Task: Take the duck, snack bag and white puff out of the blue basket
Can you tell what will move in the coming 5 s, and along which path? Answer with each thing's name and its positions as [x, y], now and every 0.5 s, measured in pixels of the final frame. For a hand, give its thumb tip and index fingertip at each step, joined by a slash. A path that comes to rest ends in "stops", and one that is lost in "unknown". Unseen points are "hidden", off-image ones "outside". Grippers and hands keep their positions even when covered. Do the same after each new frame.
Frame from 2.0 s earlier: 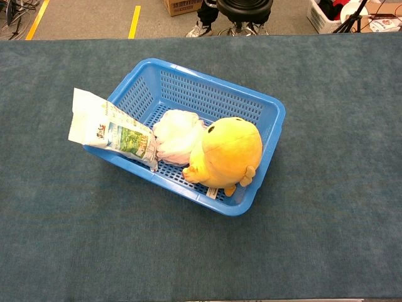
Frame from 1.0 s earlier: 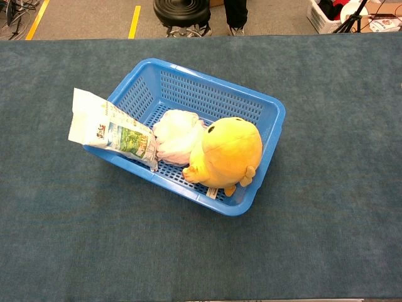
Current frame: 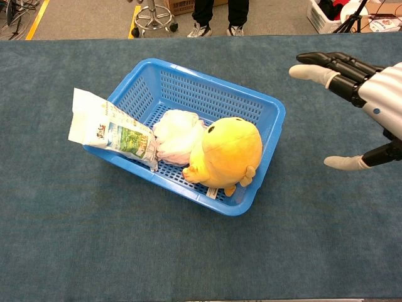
yellow plush duck: [225, 154] [225, 154] [225, 154] [231, 160] [234, 148] [276, 104] [348, 120] [372, 166] [380, 190] [380, 203] [380, 201]
right robot hand: [326, 161]/[291, 72] [278, 170]/[233, 91] [259, 181]/[214, 112] [261, 177]/[231, 131] [265, 161]/[239, 114] [311, 127]/[284, 62] [378, 145]/[368, 78] outside outside outside outside

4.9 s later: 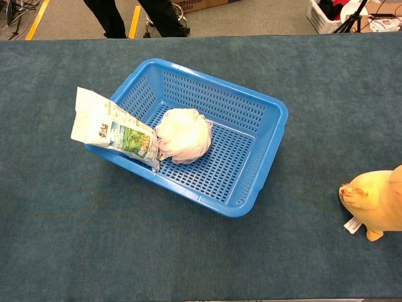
white snack bag: [115, 128] [115, 128] [115, 128] [116, 128] [122, 127] [130, 125] [135, 123] [136, 123] [136, 123] stops
left robot hand: outside [14, 152]/[28, 104] [54, 150]/[71, 89] [83, 149]/[103, 92] [98, 147]/[120, 95] [108, 142]/[130, 99] [116, 138]/[136, 109] [121, 135]/[141, 111] [122, 127]/[139, 106] [122, 127]/[135, 112] [117, 129]/[121, 120]

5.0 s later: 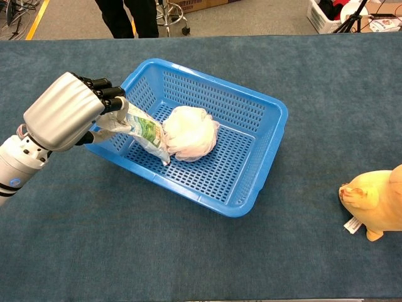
white snack bag: [133, 124] [126, 123] [92, 92] [53, 76] [50, 100] [93, 89] [100, 89] stops
left robot hand: [117, 129]/[121, 120] [107, 125]/[106, 115] [65, 94]/[65, 80] [26, 73]/[21, 60] [19, 96]/[19, 71] [31, 102]/[37, 25] [75, 116]/[83, 54] [120, 150]/[140, 93] [138, 151]/[159, 96] [148, 153]/[169, 98] [156, 154]/[179, 101]

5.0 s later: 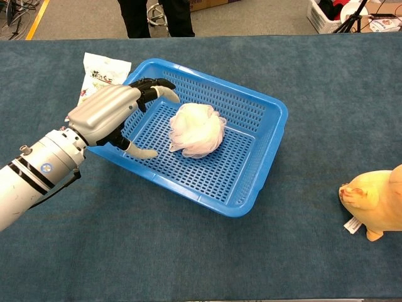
white bath puff: [197, 130] [197, 130] [197, 130] [197, 130] [197, 130] [197, 130] [198, 131] [199, 137] [198, 146] [187, 146] [177, 136]
left robot hand: [156, 154]/[179, 101] [166, 153]/[188, 103] [170, 153]/[192, 106] [173, 153]/[194, 107] [175, 154]/[197, 108] [181, 157]/[206, 108] [184, 162]/[209, 116] [188, 166]/[211, 122] [193, 163]/[204, 133] [192, 149]/[189, 137] [187, 134]/[176, 131]

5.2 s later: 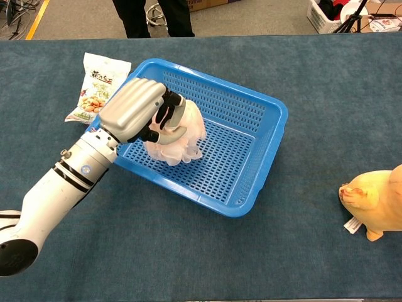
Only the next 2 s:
white bath puff: [174, 131] [130, 87] [72, 80] [72, 94] [67, 171]
left robot hand: [185, 129]/[171, 128] [145, 75]/[129, 77] [83, 59]/[69, 60] [70, 78]/[72, 56] [54, 86]/[51, 44]

